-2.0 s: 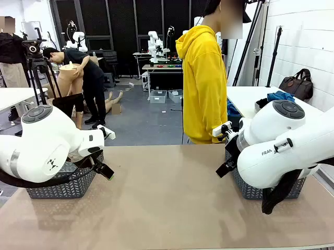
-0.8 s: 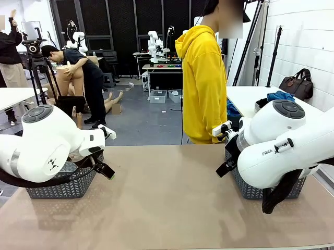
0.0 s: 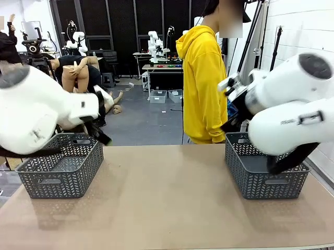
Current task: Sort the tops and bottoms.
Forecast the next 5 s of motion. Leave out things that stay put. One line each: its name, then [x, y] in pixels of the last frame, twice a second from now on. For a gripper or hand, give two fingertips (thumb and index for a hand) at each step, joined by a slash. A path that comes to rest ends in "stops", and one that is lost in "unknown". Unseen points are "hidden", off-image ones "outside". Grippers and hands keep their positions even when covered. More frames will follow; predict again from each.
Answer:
white perforated basket: hidden [276, 113] [276, 113] [276, 113] [276, 113] [276, 113] [266, 110] [229, 116] [183, 132] [165, 139] [165, 139]
black shorts: hidden [266, 106] [266, 106] [266, 106] [266, 106] [266, 106] hidden hidden [172, 129] [170, 130] [168, 132]
blue shirt: hidden [281, 103] [281, 103] [281, 103] [281, 103] [281, 103] [269, 98] [228, 102] [182, 115] [162, 132] [159, 151]
white garment: hidden [293, 111] [293, 111] [293, 111] [293, 111] [293, 111] [280, 108] [230, 113] [180, 126] [164, 139] [168, 153]
hand on the left: outside outside outside outside [243, 130]/[242, 136] [278, 115]/[280, 121] [267, 108]/[269, 114] [207, 111]/[208, 119] [155, 120]/[153, 128] [139, 121]/[132, 131] [144, 117]/[131, 130]
hand on the right: outside outside outside outside outside outside [252, 95]/[257, 96] [229, 93]/[236, 98] [202, 111]/[209, 120] [194, 124]/[198, 133] [198, 128]/[200, 137]
robot's left gripper: [108, 141]/[93, 128] [42, 102]/[21, 93] outside outside outside stops
robot's right gripper: [241, 115]/[224, 128] [321, 86]/[295, 99] outside outside stops

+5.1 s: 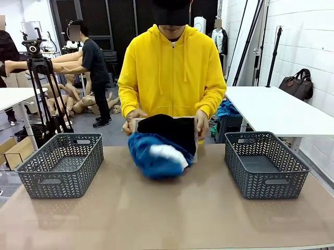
white perforated basket: [165, 140] [164, 141] [161, 149] [162, 113] [158, 112] [153, 112] [150, 116] [149, 119] [152, 118] [161, 117] [182, 112]
black shorts: [167, 133] [165, 146] [165, 164] [169, 154] stops
blue shirt: [158, 155] [146, 169] [141, 174] [141, 171] stops
white garment: [169, 156] [162, 167] [159, 171] stops
hand on the left: [146, 116]/[131, 130] [139, 124]/[128, 140] [136, 147]/[122, 153] [135, 101]/[122, 116] [132, 102]/[122, 112] [129, 104]/[122, 108] [127, 108]/[119, 111] [127, 110]/[119, 113] [130, 110]/[122, 112] [138, 109]/[132, 112] [157, 105]/[154, 110]
hand on the right: [198, 129]/[200, 138] [197, 126]/[196, 151] [195, 149]/[200, 160] [192, 95]/[201, 114] [184, 94]/[192, 107] [175, 93]/[183, 100] [173, 97]/[181, 106] [174, 99]/[183, 112] [176, 100]/[186, 111] [183, 101]/[193, 110] [200, 101]/[208, 105]

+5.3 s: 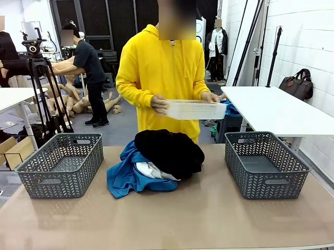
white perforated basket: [194, 109] [241, 107] [266, 107] stops
hand on the left: [169, 103]/[168, 108] [209, 101]/[216, 107] [218, 124]/[221, 130] outside outside outside outside outside outside outside outside
hand on the right: [210, 101]/[218, 103] [239, 100]/[247, 99] [259, 103]/[268, 102] [256, 104]/[262, 98] [224, 125]/[228, 123] [193, 146]/[195, 150] [192, 146]/[195, 150] [194, 147]/[196, 151] outside outside outside
robot's left gripper: outside outside outside outside outside outside [20, 136]/[4, 128] [73, 127]/[67, 116] [119, 136]/[115, 125] [123, 137]/[119, 126] [128, 136]/[123, 127]

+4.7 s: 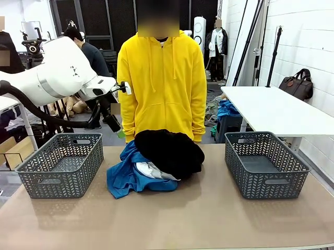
black shorts: [169, 154] [169, 154] [169, 154] [169, 154] [170, 154] [170, 154] [170, 154] [168, 144] [166, 131] [162, 109] [166, 93]
robot's left gripper: [123, 137]/[118, 126] [135, 135]/[130, 126] [147, 137]/[143, 129] [151, 141]/[147, 133] [151, 141]/[148, 135] [151, 139]/[150, 137] [150, 138]/[150, 138] [152, 128]/[152, 128] [154, 92]/[154, 91] [160, 37]/[159, 36] [157, 10]/[157, 10]

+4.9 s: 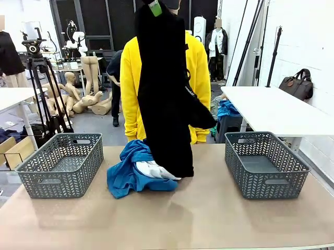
black shorts: [168, 92] [161, 96] [163, 94] stops
hand on the right: outside [235, 119]/[241, 123] [248, 103]/[257, 106] [243, 101]/[253, 103] [242, 103]/[251, 105] [243, 102]/[252, 104] [242, 103]/[250, 105] [239, 103]/[248, 104] [239, 103]/[248, 104] [239, 104]/[247, 106] [236, 103]/[245, 104]

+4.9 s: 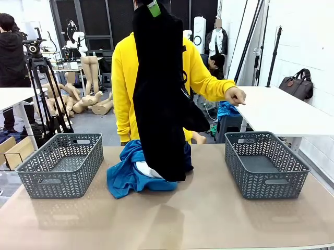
black shorts: [163, 94] [163, 95] [163, 94] [195, 87] [247, 76] [268, 104] [269, 131] [266, 140] [263, 147] [262, 154] [262, 161]
robot's left gripper: [158, 14]/[158, 13] [158, 14]/[158, 13] [158, 14]/[158, 13] [189, 4]/[189, 3] outside [277, 42]/[276, 41] [272, 86]/[272, 85] [267, 99]/[266, 98] [263, 115]/[262, 114] [260, 147]/[260, 147] [265, 149]/[259, 145]

